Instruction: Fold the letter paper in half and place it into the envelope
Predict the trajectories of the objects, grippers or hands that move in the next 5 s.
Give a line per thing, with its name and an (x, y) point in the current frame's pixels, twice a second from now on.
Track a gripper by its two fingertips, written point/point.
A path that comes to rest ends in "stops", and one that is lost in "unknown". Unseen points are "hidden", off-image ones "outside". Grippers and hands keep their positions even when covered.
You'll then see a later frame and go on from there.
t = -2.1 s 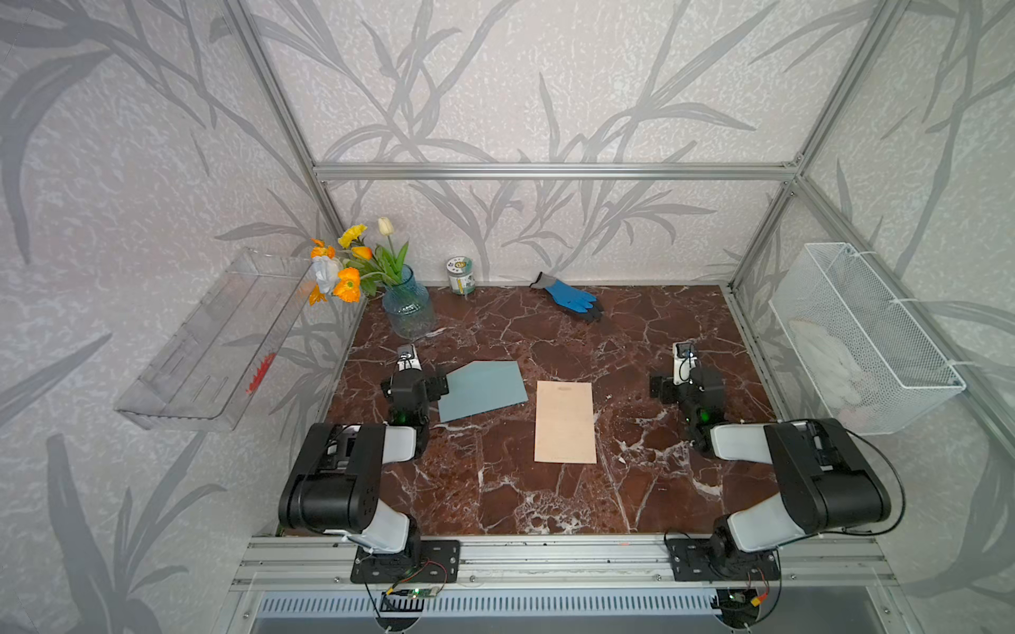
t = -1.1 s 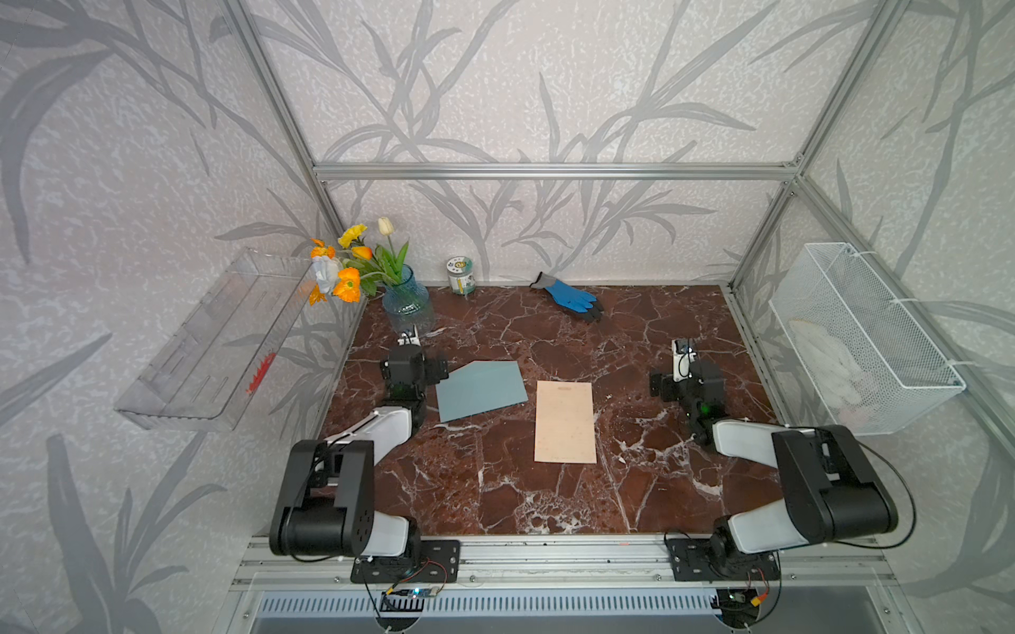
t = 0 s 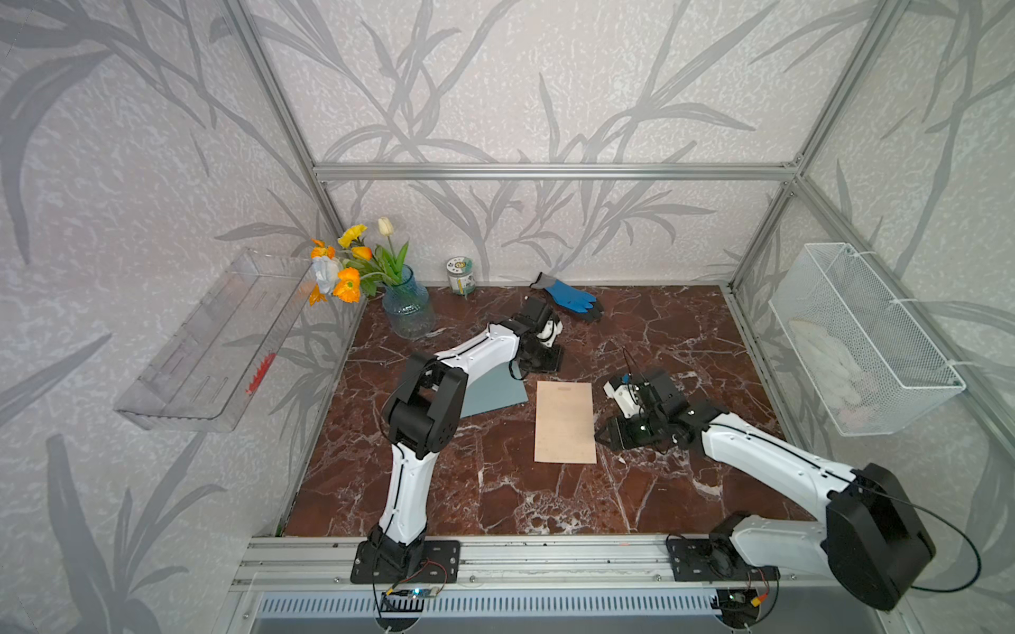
robot's left gripper: (558, 369)/(559, 369) (567, 397)/(568, 397) (567, 399)/(568, 399) (565, 402)/(566, 402) (556, 418)/(557, 418) (553, 429)/(553, 429) (553, 430)/(553, 430) (554, 432)/(555, 432) stops
robot's right gripper: (596, 438)/(609, 435) (597, 451)/(618, 458) (598, 471)/(617, 486) (611, 470)/(629, 488) (617, 471)/(634, 489) (602, 463)/(619, 480) (577, 449)/(593, 467) (585, 454)/(593, 463) (592, 458)/(592, 459) (590, 456)/(591, 456) (590, 434)/(590, 434)

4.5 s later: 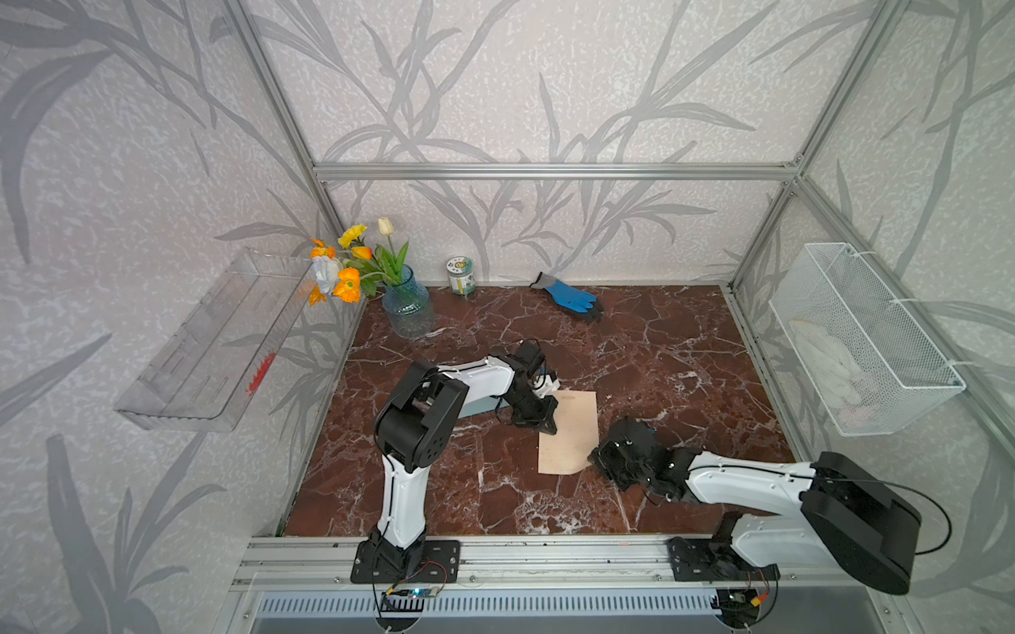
beige letter paper: (569, 433) (568, 432) (567, 432) (566, 432) (566, 441) (567, 457) stops
robot's left gripper: (553, 435)/(554, 435) (553, 439)/(553, 439) (553, 442)/(553, 442) (553, 446)/(553, 446) (553, 447)/(553, 447) (549, 460)/(550, 460) stops
robot's right gripper: (590, 456)/(591, 456) (590, 434)/(590, 434) (574, 434)/(574, 434) (578, 441)/(585, 452) (576, 450)/(582, 460) (592, 412)/(622, 409) (609, 496)/(615, 446) (601, 505)/(590, 462) (591, 523)/(581, 477) (581, 514)/(574, 472) (574, 499)/(572, 481)

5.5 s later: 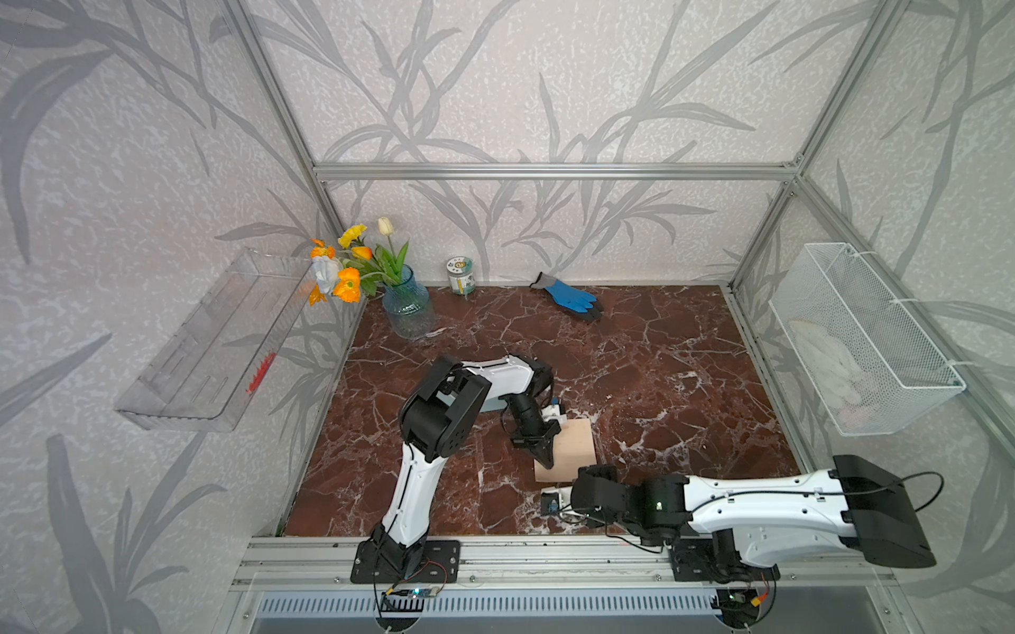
robot's left gripper: (550, 468)/(551, 468) (552, 469)/(552, 469) (550, 468)/(559, 468) (550, 467)/(566, 467) (549, 463)/(569, 464) (556, 442)/(571, 442) (553, 446)/(565, 446) stops
robot's right gripper: (576, 481)/(576, 480) (571, 475)/(571, 474) (570, 469)/(570, 469) (571, 460)/(571, 460) (575, 466)/(572, 446) (581, 502)/(576, 472) (577, 511)/(572, 479) (568, 507)/(566, 479) (567, 494)/(566, 487) (568, 463)/(568, 462) (565, 458)/(565, 457)

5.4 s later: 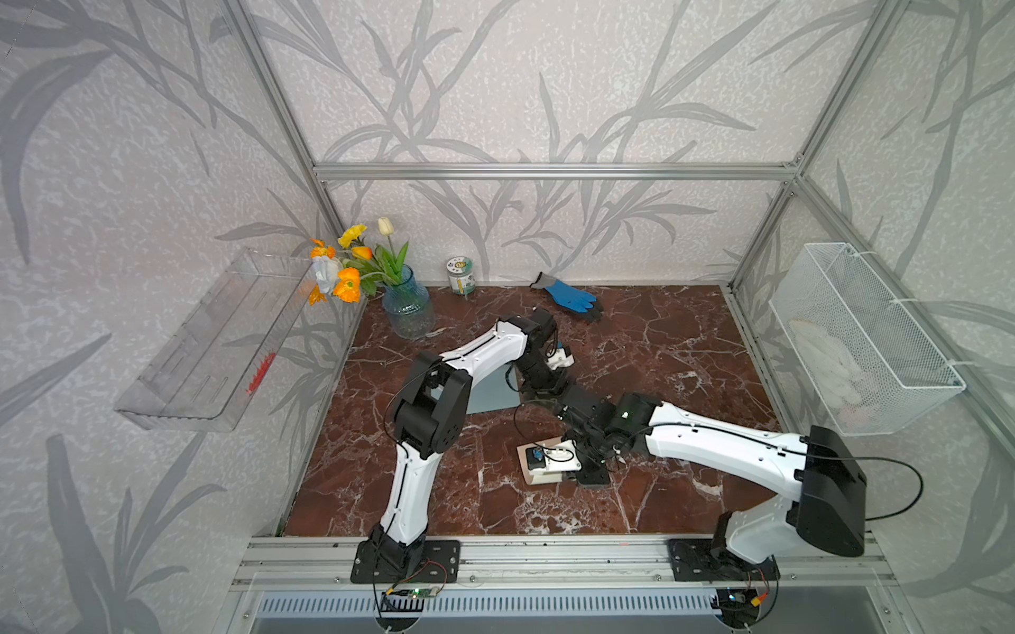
beige letter paper: (553, 456) (553, 452) (544, 435) (537, 434) (531, 428) (526, 423) (526, 422) (566, 401) (559, 411) stops
robot's left gripper: (552, 407)/(577, 406) (528, 382)/(552, 378) (513, 385)/(534, 381) (516, 371)/(535, 367) (506, 366)/(526, 362) (500, 354)/(522, 348) (498, 350)/(523, 343) (489, 351)/(519, 341) (513, 361)/(527, 357) (547, 395)/(560, 393) (559, 418)/(563, 418)
robot's right gripper: (565, 479)/(565, 478) (555, 473)/(555, 472) (542, 446)/(542, 445) (535, 439)/(535, 438) (525, 433)/(525, 432) (520, 422)/(520, 422) (526, 420)/(526, 420) (569, 392)/(569, 392) (561, 402)/(562, 402) stops

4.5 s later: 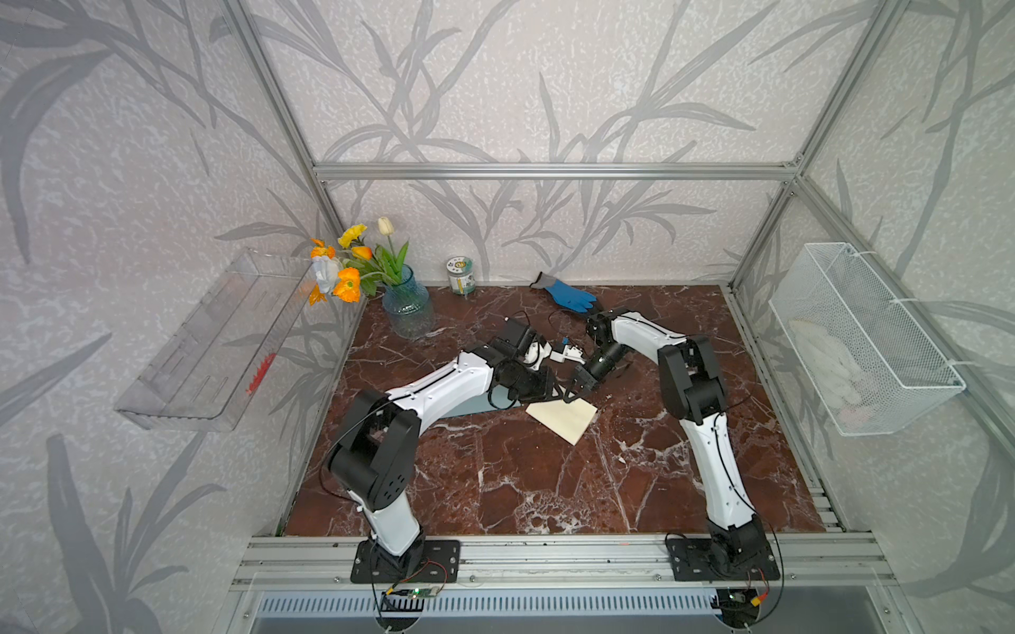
robot's left gripper: (550, 398)/(562, 396) (559, 419)/(563, 419) (556, 430)/(559, 430) (556, 430)/(559, 430) (557, 428)/(559, 428) (555, 420)/(557, 420) (559, 413)/(560, 412) (555, 422)/(555, 422) stops
robot's right gripper: (566, 402)/(566, 402) (567, 404)/(567, 404) (568, 404)/(568, 404) (561, 404)/(570, 403) (568, 392)/(583, 385) (576, 397)/(576, 397) (576, 400)/(576, 400) (574, 401)/(574, 401) (582, 376)/(603, 368) (595, 391)/(595, 392) (573, 425)/(574, 425)

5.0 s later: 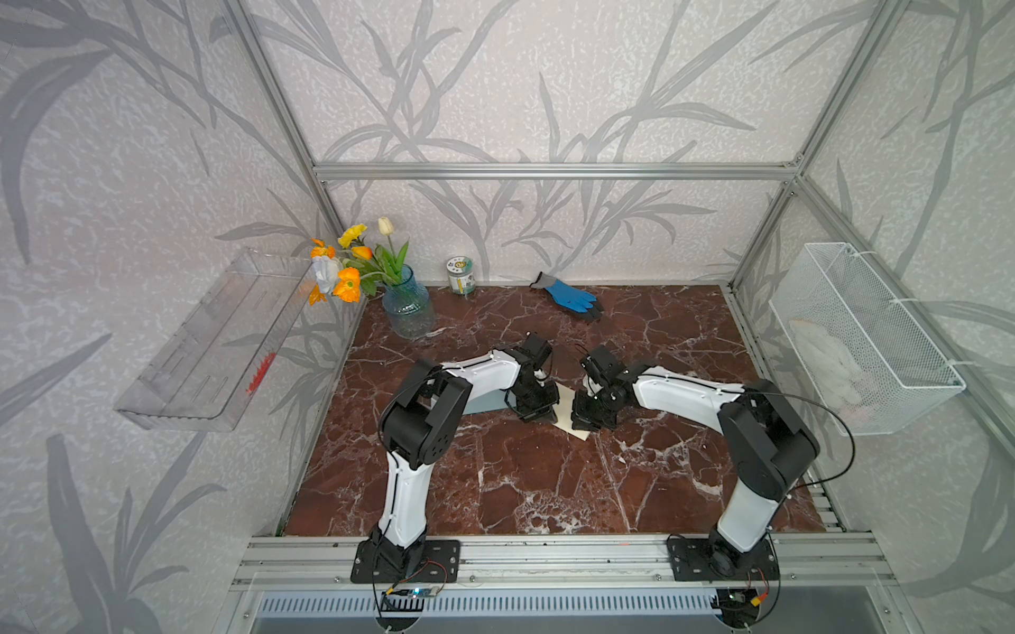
robot's left gripper: (554, 420)/(554, 420) (554, 420)/(554, 420) (553, 420)/(554, 420) (540, 411)/(540, 411) (534, 409)/(535, 408) (540, 407)/(540, 407) (551, 404)/(552, 404) (555, 413)/(556, 413) (555, 413)/(555, 413) (551, 423)/(551, 423) (577, 402)/(578, 402)
robot's right gripper: (573, 426)/(574, 426) (562, 423)/(563, 423) (561, 425)/(562, 426) (566, 432)/(567, 433) (566, 433)/(567, 433) (566, 433)/(567, 433) (566, 433)/(567, 433) (574, 439)/(575, 439) (592, 451)/(598, 454) (602, 456)/(637, 477) (598, 454)/(629, 473)

